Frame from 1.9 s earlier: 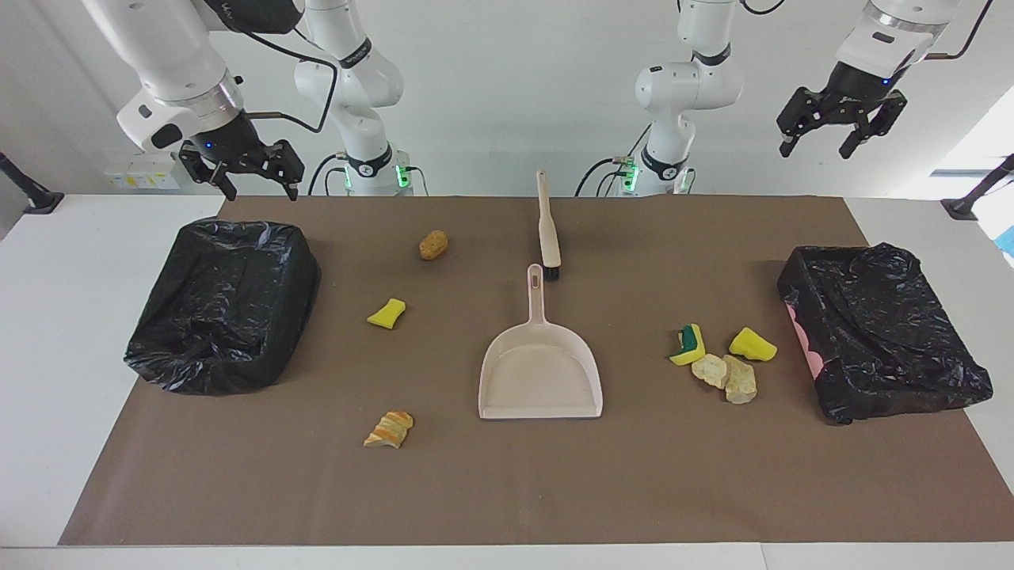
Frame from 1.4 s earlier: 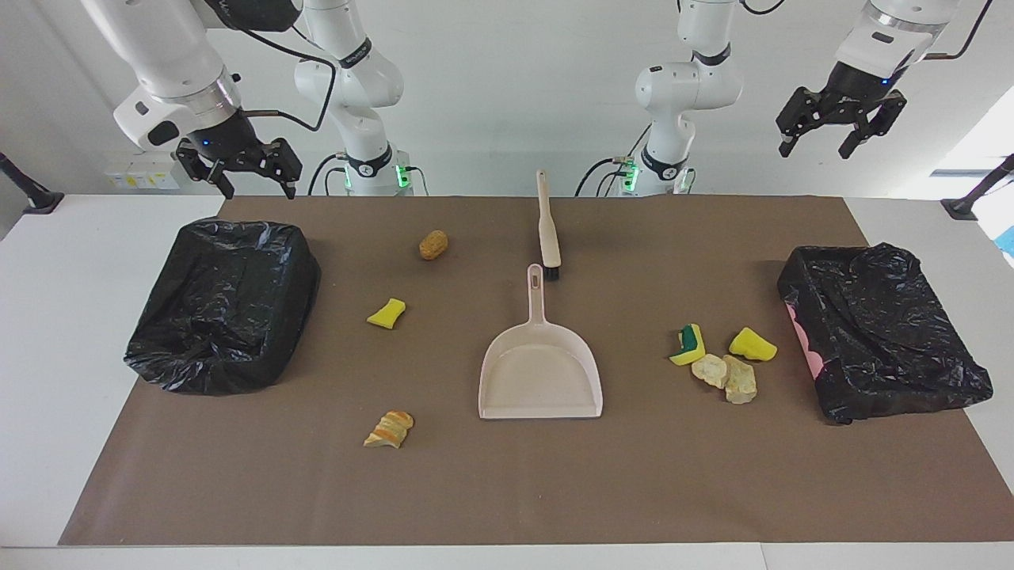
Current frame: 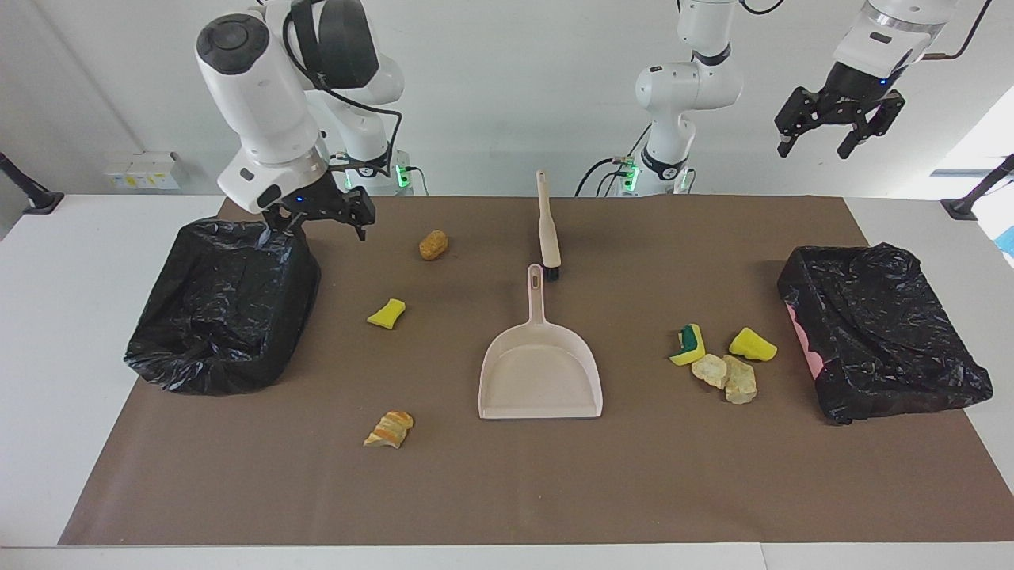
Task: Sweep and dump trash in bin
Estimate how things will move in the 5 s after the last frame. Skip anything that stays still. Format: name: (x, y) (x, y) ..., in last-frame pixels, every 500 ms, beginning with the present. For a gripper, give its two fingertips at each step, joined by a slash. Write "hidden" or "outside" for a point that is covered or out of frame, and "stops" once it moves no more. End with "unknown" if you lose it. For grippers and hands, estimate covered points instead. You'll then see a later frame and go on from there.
pale pink dustpan: (540, 363) (540, 363) (540, 363) (540, 363) (535, 362) (524, 359) (505, 351) (489, 338) (477, 325) (461, 321) (464, 320)
robot's left gripper: (786, 153)/(842, 153) (778, 155)/(833, 157) (734, 176)/(787, 177) (734, 174)/(787, 175) (734, 173)/(787, 175) (730, 173)/(782, 175) (698, 170)/(750, 174) (621, 191)/(668, 193) (586, 191)/(629, 193) (544, 198)/(582, 200) (528, 198)/(564, 201)
robot's right gripper: (364, 275)/(416, 272) (457, 304)/(504, 302) (509, 294)/(553, 295) (512, 302)/(549, 303) (523, 303)/(538, 304) (484, 289)/(500, 288) (445, 294)/(459, 288) (432, 296)/(443, 285) (412, 306)/(418, 293) (394, 317)/(397, 304) (397, 322)/(399, 309)

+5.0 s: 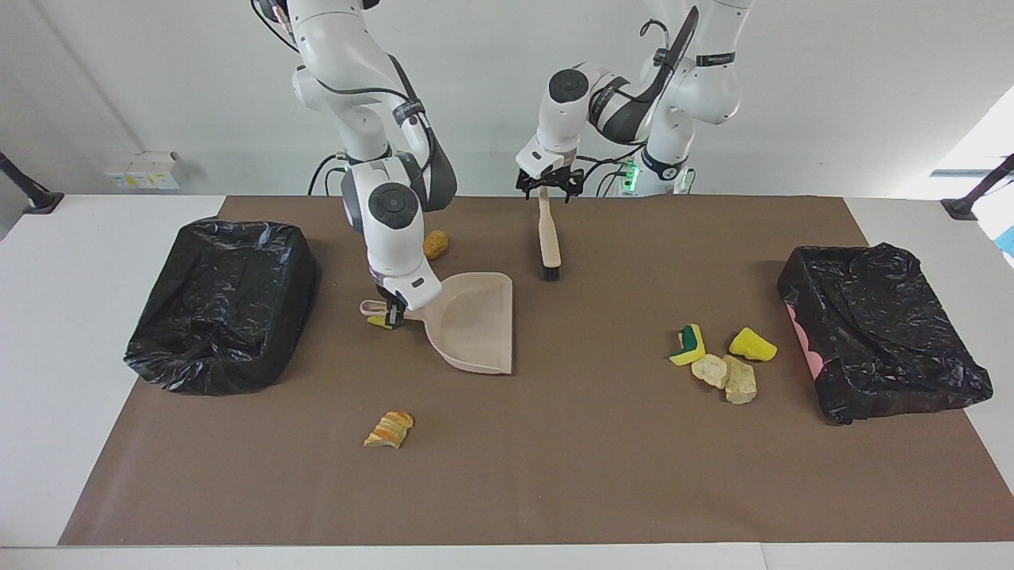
pale pink dustpan: (464, 320) (466, 317) (470, 310) (480, 304) (498, 301) (519, 297) stops
beige hand brush: (548, 231) (548, 231) (548, 231) (555, 232) (586, 240) (638, 253) (688, 271) (746, 308) (784, 336) (770, 344) (723, 341)
yellow and green sponge piece: (688, 344) (688, 344) (688, 344) (688, 344) (688, 344) (688, 344) (688, 344) (688, 344) (688, 344) (685, 343) (662, 331)
yellow sponge piece: (753, 344) (753, 344) (753, 344) (753, 344) (753, 344) (753, 344) (753, 344) (753, 344) (752, 344) (745, 343) (710, 333)
small pale bread piece: (710, 370) (710, 370) (710, 370) (710, 370) (710, 370) (710, 370) (710, 370) (710, 370) (710, 370) (706, 370) (676, 358)
larger pale bread piece: (740, 380) (740, 380) (740, 380) (740, 380) (740, 380) (740, 380) (740, 380) (740, 380) (740, 380) (735, 380) (701, 369)
robot's left gripper: (527, 198)/(563, 201) (527, 199)/(562, 202) (538, 205)/(552, 206) (544, 202)/(554, 203) (568, 207)/(579, 207) (640, 217)/(652, 218) (727, 242)/(740, 242) (775, 276)/(789, 276) (773, 300)/(786, 300) (741, 309)/(754, 310) (684, 295)/(695, 298)
robot's right gripper: (397, 322)/(399, 309) (397, 322)/(399, 309) (404, 317)/(404, 304) (408, 312)/(407, 299) (434, 303)/(434, 290) (461, 295)/(461, 283) stops

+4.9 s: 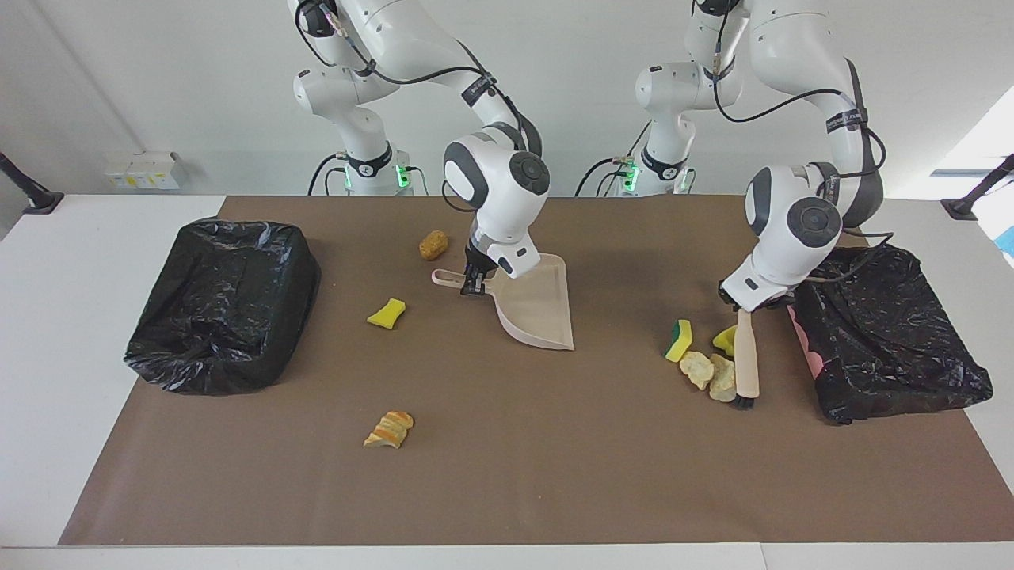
beige hand brush: (745, 348) (664, 321) (628, 305) (592, 288) (622, 267) (614, 263) (593, 268) (579, 265) (577, 253) (604, 247) (648, 242)
yellow and green sponge piece: (678, 340) (621, 306) (587, 289) (543, 279) (534, 277) (534, 277) (533, 277) (527, 279) (524, 280) (524, 279) (516, 279)
yellow sponge piece: (730, 340) (657, 313) (617, 294) (574, 280) (571, 280) (572, 280) (570, 280) (558, 277) (553, 269) (556, 269) (547, 270)
small pale bread piece: (697, 369) (619, 329) (585, 311) (548, 296) (540, 293) (540, 293) (539, 293) (535, 293) (531, 293) (534, 291) (524, 293)
larger pale bread piece: (724, 378) (638, 344) (601, 326) (562, 311) (556, 309) (556, 309) (555, 309) (553, 308) (553, 305) (556, 301) (548, 302)
robot's left gripper: (700, 301)/(712, 304) (651, 275)/(663, 278) (609, 256)/(619, 261) (595, 240)/(605, 244) (630, 223)/(641, 227) (607, 224)/(617, 225) (583, 232)/(593, 234) (564, 229)/(574, 231) (569, 214)/(579, 216) (598, 204)/(609, 204) (642, 208)/(653, 206)

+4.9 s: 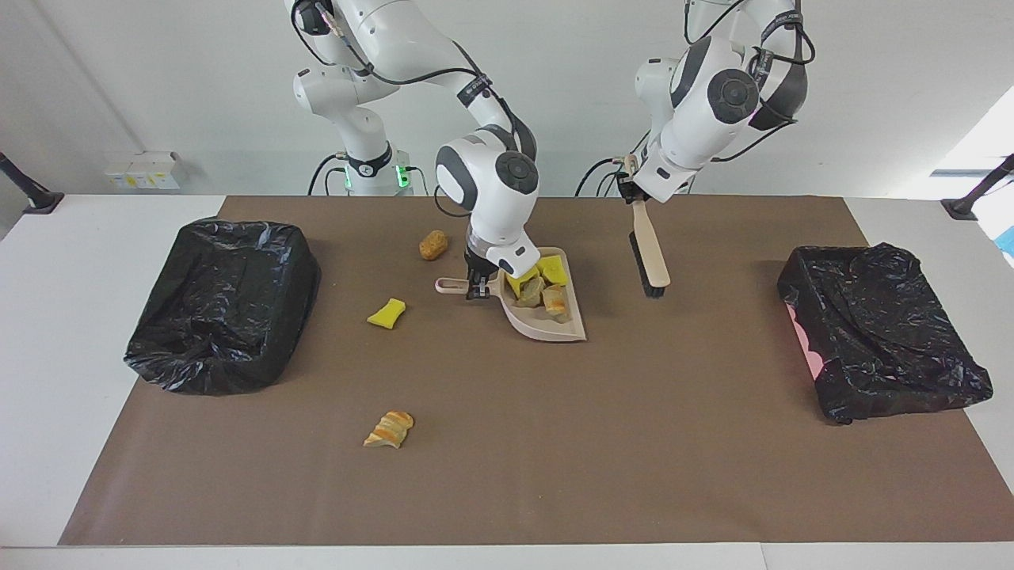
pale pink dustpan: (534, 295) (476, 302) (388, 304) (332, 298) (226, 262) (196, 275) (188, 277) (174, 252) (159, 242) (159, 237) (184, 234)
beige hand brush: (646, 241) (662, 255) (610, 249) (572, 247) (541, 247) stops
yellow and green sponge piece: (523, 279) (470, 282) (385, 282) (330, 276) (226, 243) (196, 253) (208, 264) (213, 246) (213, 245) (231, 255) hidden
yellow sponge piece: (553, 269) (505, 275) (423, 275) (368, 269) (264, 238) (236, 254) (249, 260) (263, 257) stops
small pale bread piece: (531, 291) (479, 301) (393, 301) (338, 295) (233, 260) (204, 273) (217, 283) (237, 281) (234, 283) (230, 290) (230, 291)
larger pale bread piece: (555, 301) (500, 312) (410, 315) (354, 309) (245, 275) (227, 290) (248, 307) stops
robot's left gripper: (638, 205)/(649, 204) (639, 217)/(651, 216) (589, 211)/(600, 211) (539, 215)/(549, 214) (525, 215)/(535, 215) (525, 218)/(535, 218) (525, 222)/(535, 221) (520, 225)/(545, 222) (532, 236)/(569, 230) (565, 247)/(604, 241) (620, 250)/(663, 246)
robot's right gripper: (465, 300)/(465, 288) (398, 309)/(400, 295) (306, 308)/(310, 293) (223, 295)/(228, 281) (146, 267)/(151, 253) (100, 262)/(107, 247) (96, 253)/(102, 239) (82, 220)/(88, 206) (68, 213)/(74, 199) (47, 193)/(52, 178) (63, 194)/(68, 180)

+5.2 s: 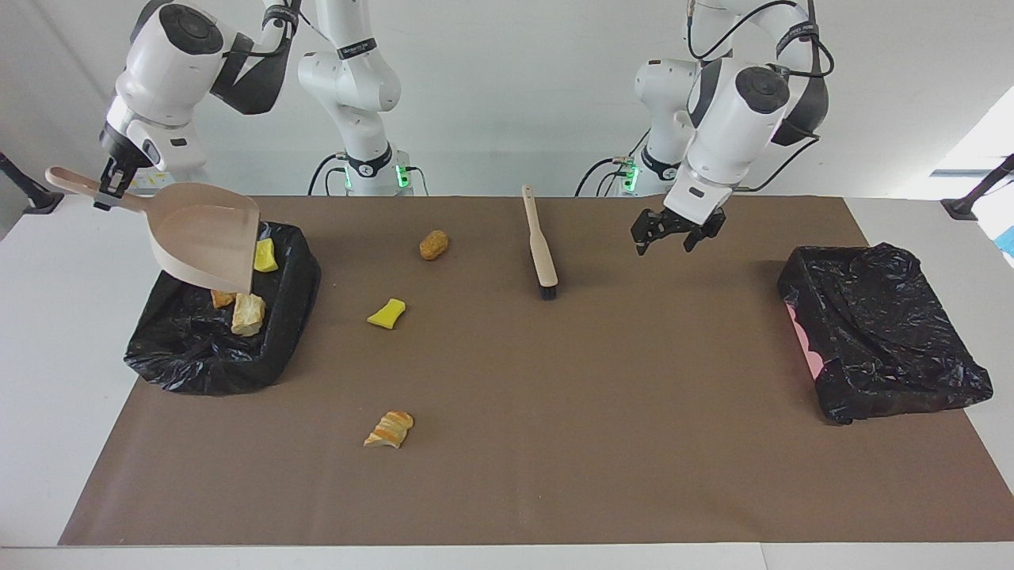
pale pink dustpan: (195, 233) (251, 248) (340, 279) (415, 307) (467, 324) (498, 341) (522, 354) (535, 360) stops
robot's left gripper: (645, 252)/(688, 249) (707, 232)/(755, 233) (756, 202)/(811, 203) (759, 205)/(815, 207) (762, 213)/(817, 213) (762, 213)/(818, 214) (763, 213)/(818, 214) (762, 213)/(818, 213) (762, 213)/(818, 214) (767, 224)/(823, 225) (743, 265)/(800, 267)
robot's right gripper: (101, 206)/(107, 193) (192, 238)/(198, 225) (287, 261)/(296, 249) (360, 267)/(372, 257) (425, 268)/(439, 261) (474, 269)/(488, 265) (515, 290)/(530, 290) (532, 299)/(547, 299) (523, 301)/(560, 300) (515, 258)/(557, 257) (518, 218)/(557, 213)

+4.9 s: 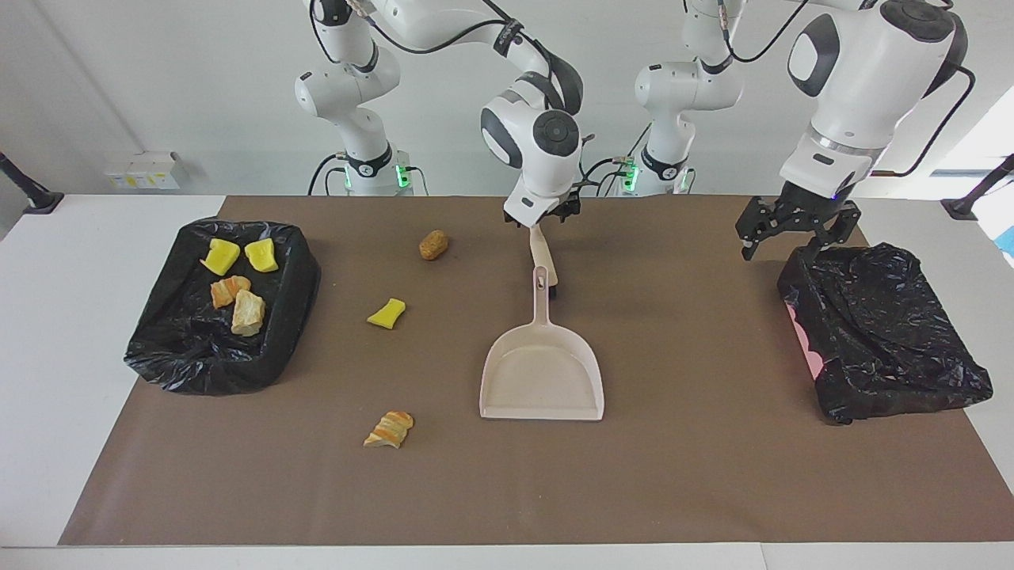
beige hand brush: (540, 250) (540, 250) (540, 250) (542, 249) (512, 237) (449, 252) (387, 309) (351, 372) (343, 412) (366, 407) (385, 363)
orange striped croissant piece: (390, 429) (390, 429) (390, 429) (390, 429) (390, 429) (390, 429) (390, 429) (390, 429) (390, 429) (393, 421) (409, 373)
robot's left gripper: (752, 254)/(808, 256) (714, 284)/(770, 285) (669, 304)/(721, 303) (669, 304)/(721, 303) (654, 301)/(707, 301) (578, 305)/(627, 307) (527, 291)/(571, 297) (521, 287)/(563, 293) (521, 288)/(563, 294) (533, 293)/(548, 295) (543, 289)/(558, 292)
robot's right gripper: (520, 227)/(560, 223) (509, 209)/(545, 203) (515, 215)/(544, 210) (529, 217)/(539, 215) (507, 201)/(517, 201) (450, 207)/(461, 208) (374, 265)/(386, 264) (322, 327)/(335, 324) (305, 372)/(318, 367) (316, 374)/(327, 367) (335, 335)/(345, 327)

